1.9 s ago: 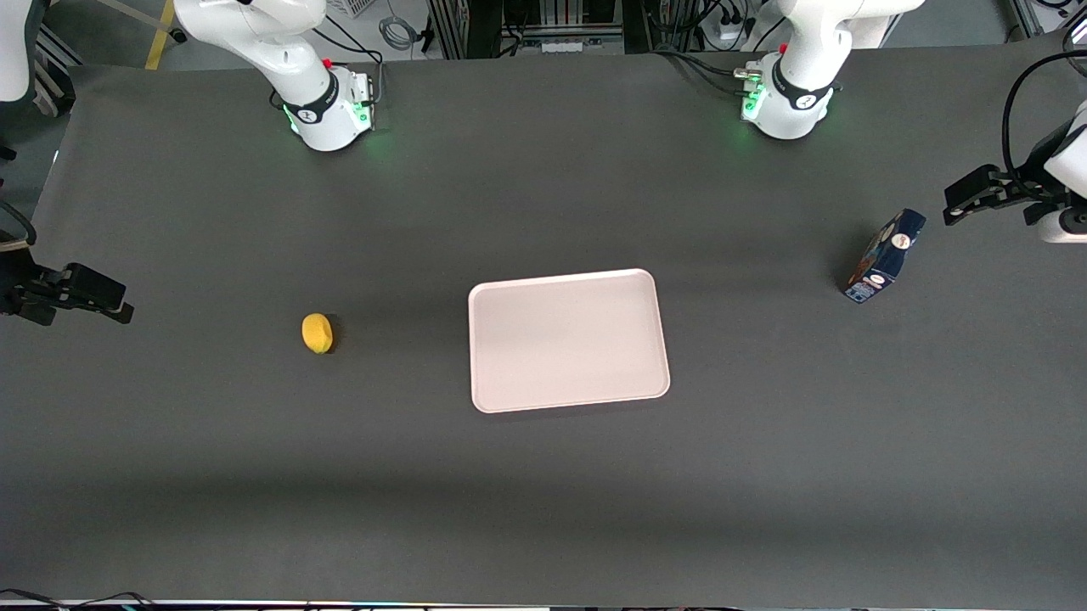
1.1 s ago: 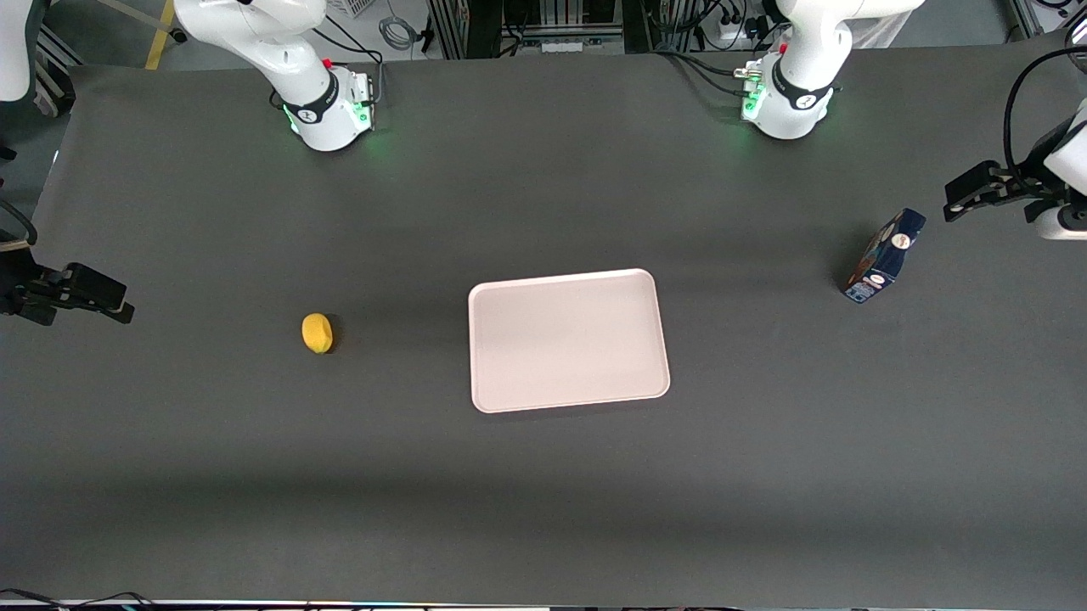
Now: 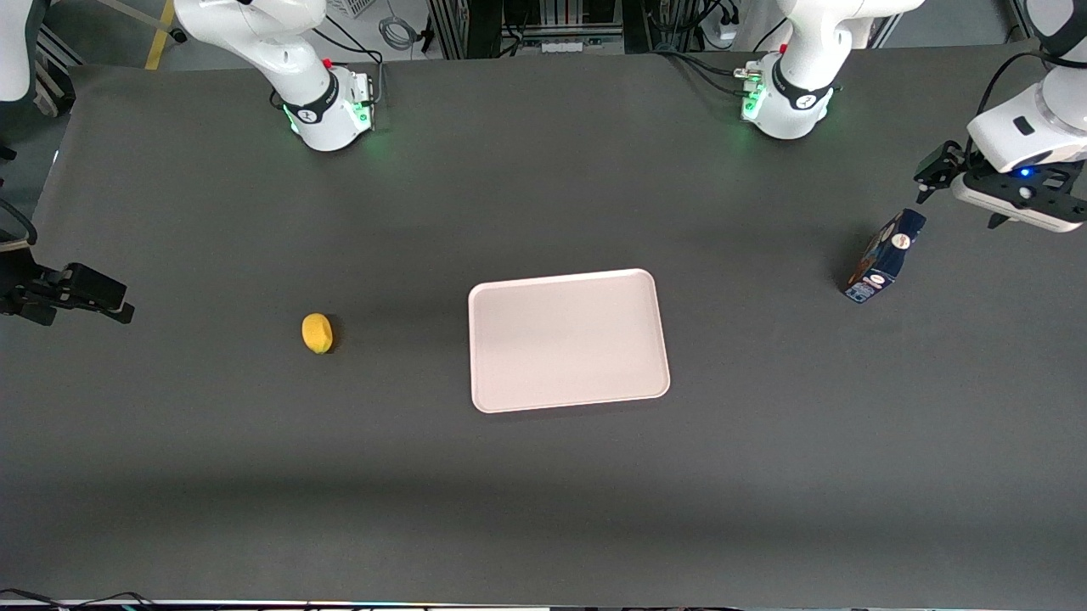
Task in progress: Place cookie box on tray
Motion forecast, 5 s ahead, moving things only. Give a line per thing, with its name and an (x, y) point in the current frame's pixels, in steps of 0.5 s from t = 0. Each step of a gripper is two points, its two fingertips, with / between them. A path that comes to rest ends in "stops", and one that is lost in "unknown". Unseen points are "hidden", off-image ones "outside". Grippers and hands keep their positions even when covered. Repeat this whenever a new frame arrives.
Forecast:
right gripper: (917, 178)/(921, 200) (900, 173)/(905, 194) (896, 180)/(902, 201) (889, 196)/(898, 215) (881, 213)/(896, 230) (878, 220)/(895, 238) (878, 212)/(893, 233) (880, 205)/(892, 228) (876, 206)/(889, 229) (873, 214)/(890, 235) (869, 220)/(890, 240)

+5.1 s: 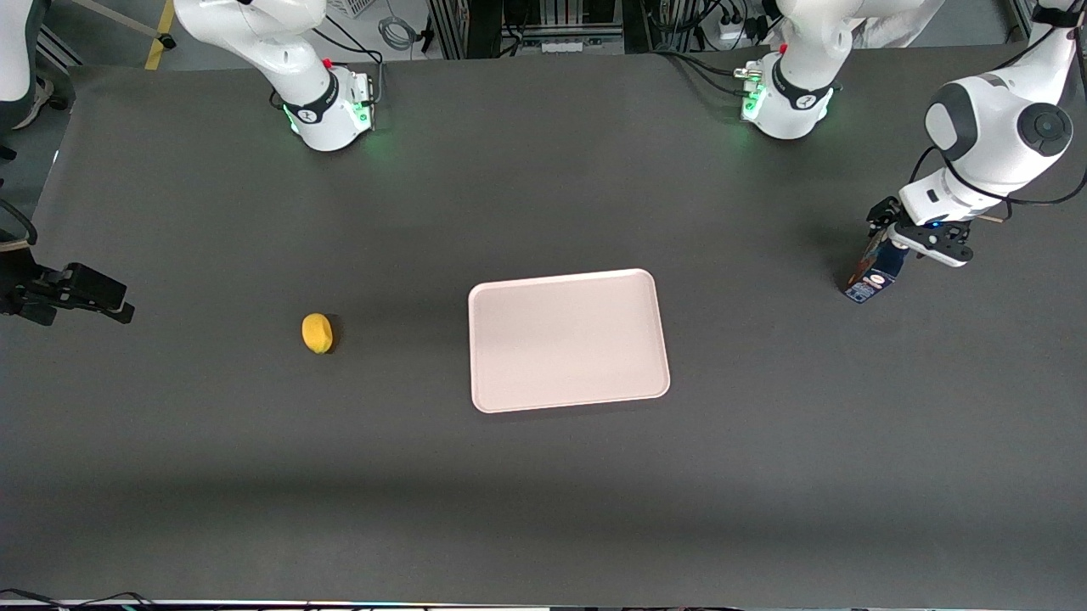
dark blue cookie box: (885, 256) (885, 256) (885, 256) (883, 256) (890, 260) (927, 248) (982, 227) (913, 229) (789, 229) (685, 239) (644, 280)
right gripper: (868, 221)/(890, 241) (864, 226)/(890, 246) (863, 231)/(890, 249) (873, 234)/(892, 248) (880, 236)/(899, 249) (926, 214)/(939, 233) (987, 183)/(997, 207) (913, 189)/(926, 210) (777, 199)/(797, 212) (667, 221)/(691, 223) (628, 272)/(652, 269)

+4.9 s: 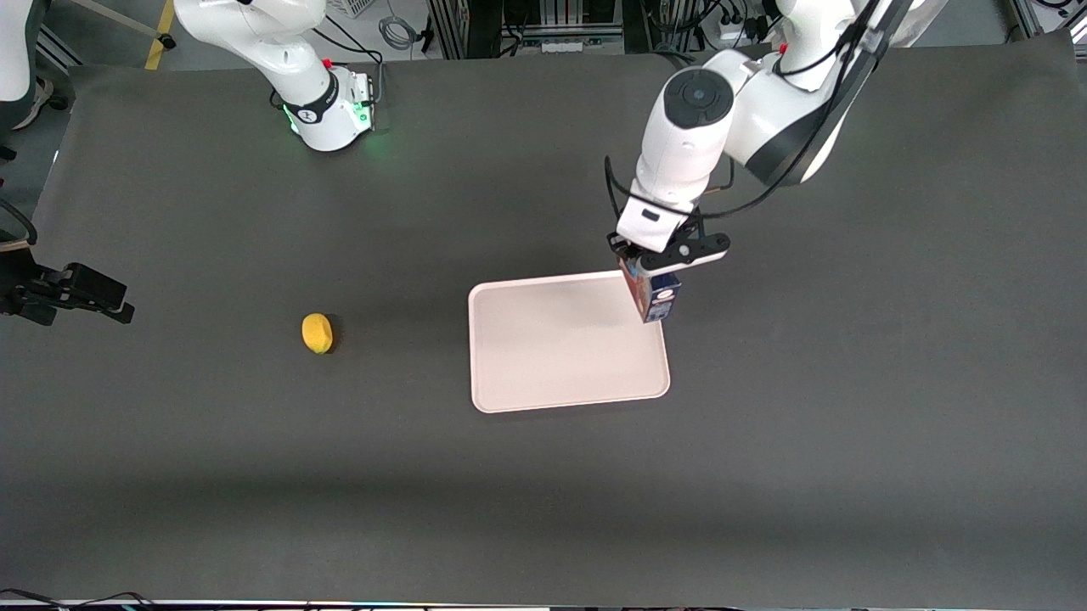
dark blue cookie box: (647, 273) (634, 307) (634, 320) (628, 325) stops
right gripper: (630, 265)/(654, 261) (618, 302)/(642, 299) (620, 315)/(643, 311) (615, 321)/(638, 318) (610, 324)/(634, 319) (604, 325)/(638, 320) (600, 324)/(640, 319) (599, 296)/(639, 292) (665, 226)/(700, 232) (814, 172)/(827, 193) (946, 163)/(946, 194)

